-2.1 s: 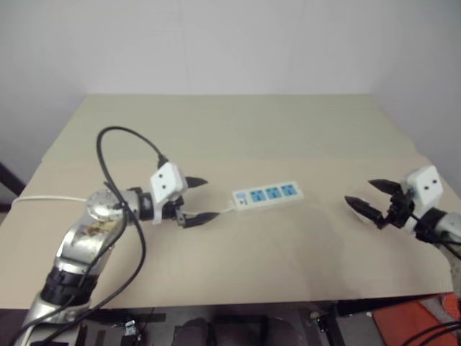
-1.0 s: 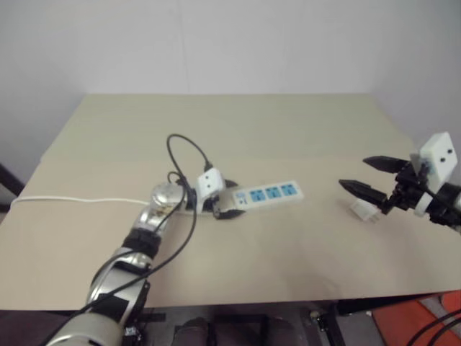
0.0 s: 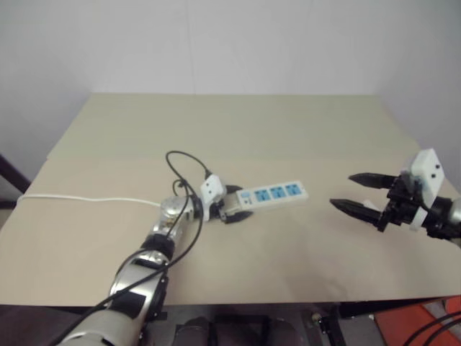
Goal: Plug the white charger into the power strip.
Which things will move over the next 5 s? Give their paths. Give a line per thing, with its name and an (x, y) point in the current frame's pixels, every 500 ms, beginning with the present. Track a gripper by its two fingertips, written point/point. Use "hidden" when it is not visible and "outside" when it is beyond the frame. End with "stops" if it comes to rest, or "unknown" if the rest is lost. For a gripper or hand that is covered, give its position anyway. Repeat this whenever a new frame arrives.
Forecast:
white power strip with blue sockets: (272, 195) (272, 195) (274, 200) (273, 228) (274, 229) (275, 231) (275, 231) (274, 230) (274, 230) (273, 230) (269, 227)
white charger: (371, 211) (372, 211) (372, 212) (366, 210) (366, 210) (365, 210) (363, 210) (364, 209) (360, 202) (340, 172) (301, 174)
left gripper: (243, 188)/(254, 213) (244, 189)/(254, 212) (244, 194)/(253, 216) (241, 213)/(246, 239) (242, 216)/(247, 242) (243, 218)/(249, 245) (243, 218)/(249, 245) (242, 219)/(249, 245) (242, 219)/(248, 245) (240, 218)/(247, 244) (237, 215)/(243, 241)
right gripper: (348, 177)/(329, 200) (346, 181)/(329, 204) (353, 181)/(337, 204) (388, 173)/(366, 190) (377, 183)/(362, 195) (365, 192)/(358, 200) (356, 198)/(352, 204) (350, 203)/(346, 209) (344, 198)/(341, 203) (331, 166)/(326, 172) (294, 166)/(289, 175)

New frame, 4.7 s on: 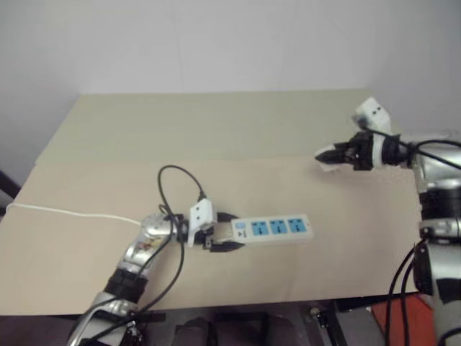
white charger: (328, 159) (283, 184) (251, 201) (246, 205) (247, 208) (245, 210) (246, 212) (250, 214) (255, 217) stops
left gripper: (239, 218)/(245, 244) (236, 213)/(242, 239) (234, 212)/(239, 239) (234, 216)/(237, 242) stops
right gripper: (320, 152)/(315, 159) (277, 176)/(272, 186) (247, 192)/(242, 205) (242, 196)/(237, 208) (243, 199)/(238, 212) (242, 200)/(237, 213) (242, 201)/(237, 215) (247, 204)/(242, 217) (251, 207)/(246, 220) stops

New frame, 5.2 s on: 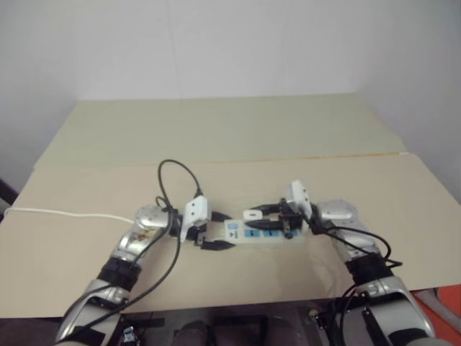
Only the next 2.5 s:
right gripper: (249, 209)/(244, 223) (253, 210)/(248, 225) (251, 209)/(247, 224) (248, 208)/(245, 226) (250, 203)/(248, 231) (265, 189)/(261, 216)

